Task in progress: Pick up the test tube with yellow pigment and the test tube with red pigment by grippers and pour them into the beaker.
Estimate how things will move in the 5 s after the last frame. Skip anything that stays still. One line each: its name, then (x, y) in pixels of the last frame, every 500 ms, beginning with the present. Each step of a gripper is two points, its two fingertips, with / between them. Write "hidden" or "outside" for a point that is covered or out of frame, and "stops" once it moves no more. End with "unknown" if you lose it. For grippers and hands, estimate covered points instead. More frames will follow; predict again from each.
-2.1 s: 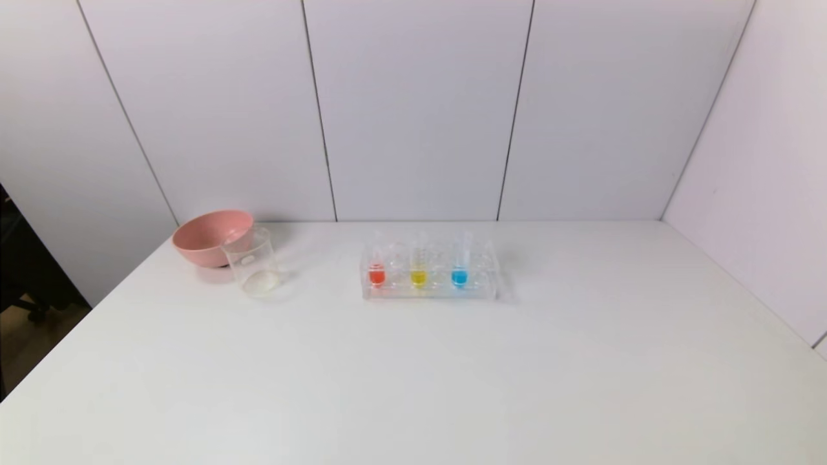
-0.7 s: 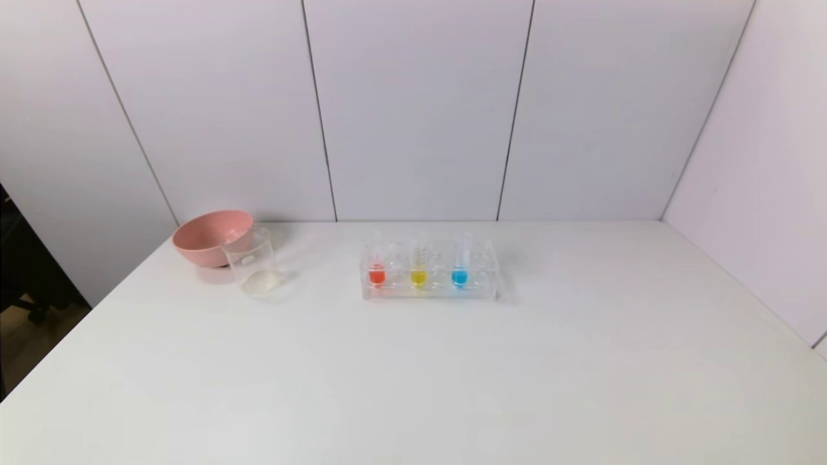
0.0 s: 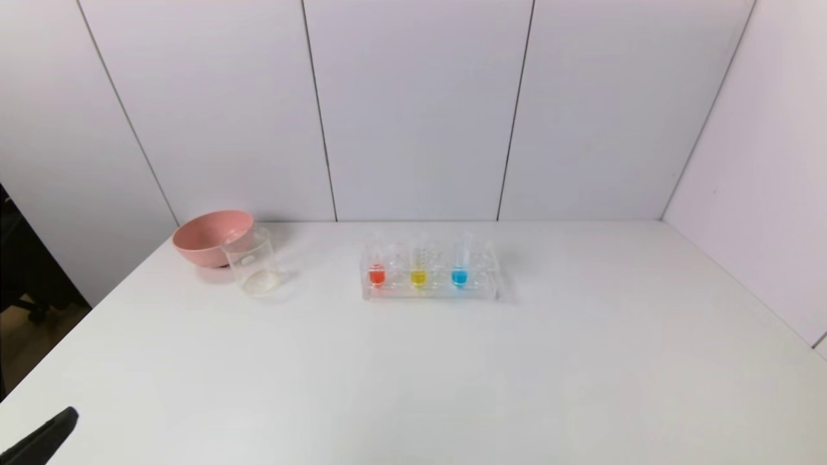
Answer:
test tube with red pigment: (376, 261) (376, 261) (376, 261) (376, 261) hidden hidden hidden hidden hidden hidden (242, 225)
robot's left gripper: outside/(69, 403) (153, 311)/(208, 335) (264, 267)/(326, 278) (324, 254)/(384, 261) (339, 246)/(395, 246) (345, 249)/(399, 249) (359, 250)/(387, 251) (370, 244)/(382, 244) (367, 216)/(380, 216) (349, 211)/(363, 212) (222, 208)/(235, 210)

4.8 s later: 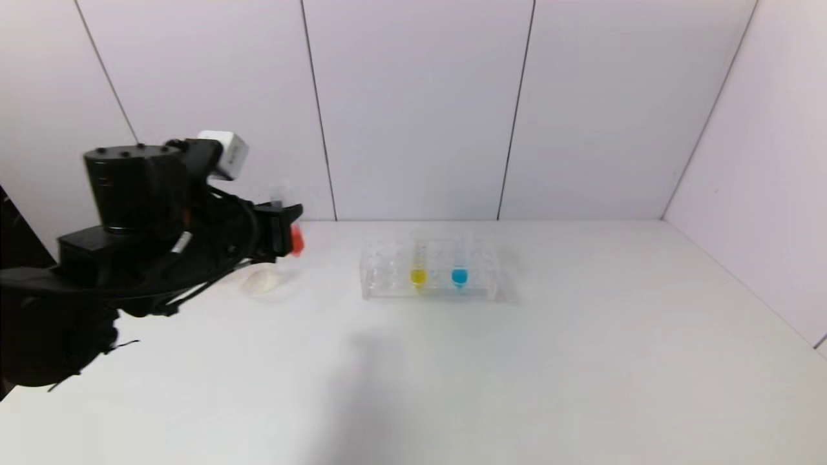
test tube with red pigment: (288, 220) (172, 233) (179, 237) (193, 240) (188, 236) (181, 235) (183, 237) (190, 238) (192, 237) (193, 234) (202, 232)
robot's left gripper: (279, 206)/(292, 207) (163, 219)/(175, 222) (172, 225)/(182, 230) (196, 228)/(205, 235) (199, 224)/(206, 232) (185, 220)/(191, 229) (188, 227)/(193, 238) (201, 228)/(204, 239) stops

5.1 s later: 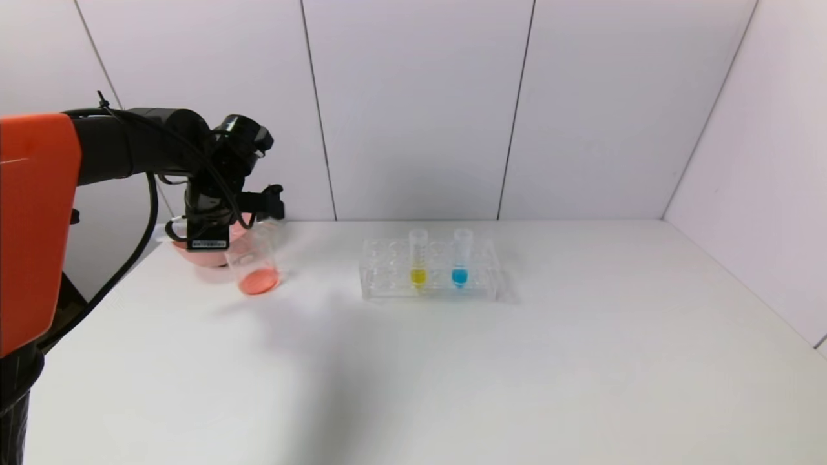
test tube with red pigment: (203, 231) (209, 227) (216, 223) (199, 214) (186, 205) (193, 203) (205, 211) (214, 225) (221, 237) stops
robot's left gripper: (202, 223)/(202, 236) (205, 224)/(206, 237) (223, 208)/(230, 217) (200, 173)/(213, 175) (170, 194)/(184, 192) (177, 193)/(190, 190) (185, 197)/(197, 195) (179, 201)/(208, 196) (163, 200)/(218, 190) (192, 207)/(246, 208) (272, 254)/(322, 279)

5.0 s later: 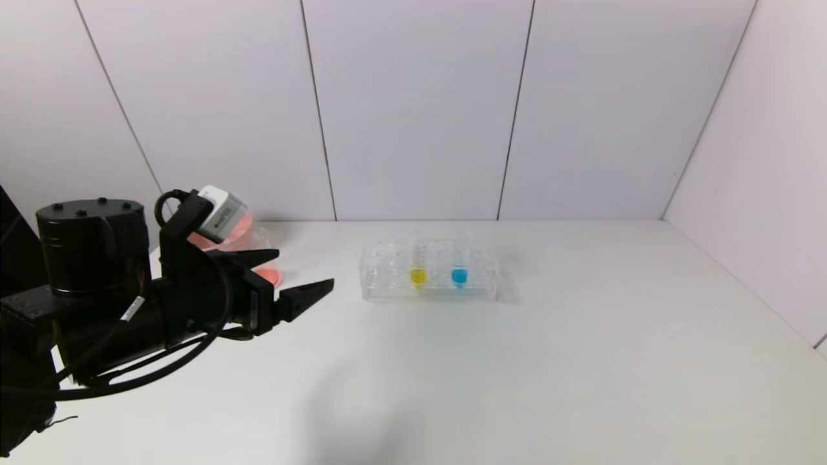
test tube with yellow pigment: (419, 260) hidden hidden hidden hidden hidden hidden hidden hidden hidden (273, 247)
robot's left gripper: (272, 254)/(322, 279) (337, 261)/(400, 282) (370, 252)/(431, 262) (387, 244)/(442, 252) (385, 233)/(437, 237) (393, 235)/(431, 237) (406, 234)/(419, 235) (406, 219)/(420, 220) (403, 190)/(418, 190) (397, 193)/(413, 195) (313, 212)/(327, 216)

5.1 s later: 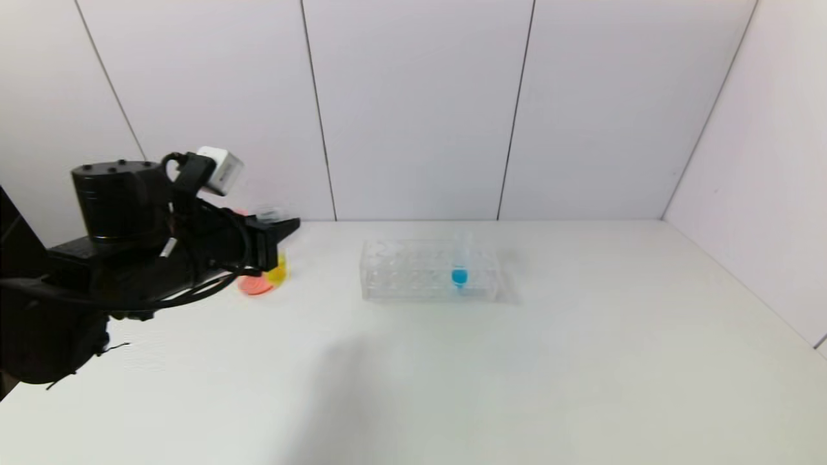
test tube with yellow pigment: (273, 247) (190, 259) (168, 255) (174, 244) (174, 238) (183, 239) (188, 231) (183, 231) (179, 230) stops
robot's left gripper: (280, 216)/(294, 219) (181, 231)/(192, 234) (181, 232)/(191, 238) (195, 221)/(203, 228) (198, 219)/(205, 227) (209, 225)/(214, 235) (216, 219)/(221, 230) (213, 220)/(217, 232) (205, 220)/(208, 234) (198, 223)/(201, 237) (193, 226)/(194, 239)

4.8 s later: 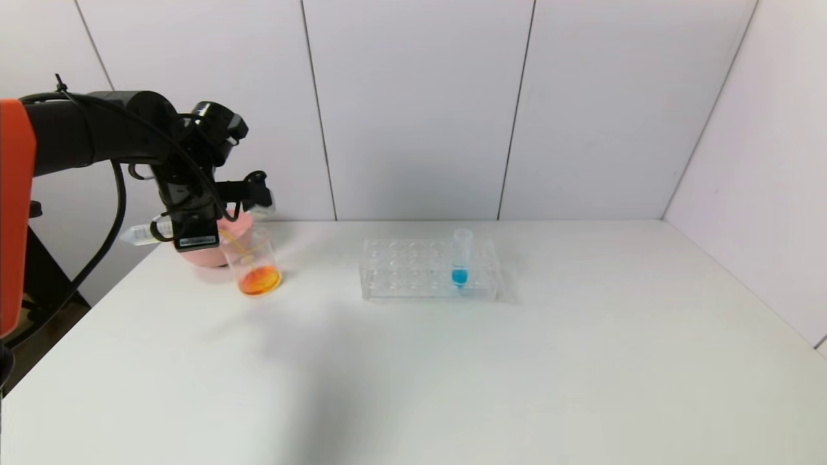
test tube with yellow pigment: (174, 229) (173, 226) (172, 224) (174, 218) (176, 213) (178, 207) (187, 216) (196, 226) (198, 233) stops
robot's left gripper: (196, 224)/(198, 238) (194, 226)/(195, 240) (197, 215)/(200, 229) (204, 209)/(217, 215) (163, 195)/(180, 196) (158, 180)/(175, 178) (182, 184)/(196, 183) (184, 184)/(200, 182) (174, 184)/(221, 178) (164, 171)/(223, 161) (148, 133)/(219, 131)

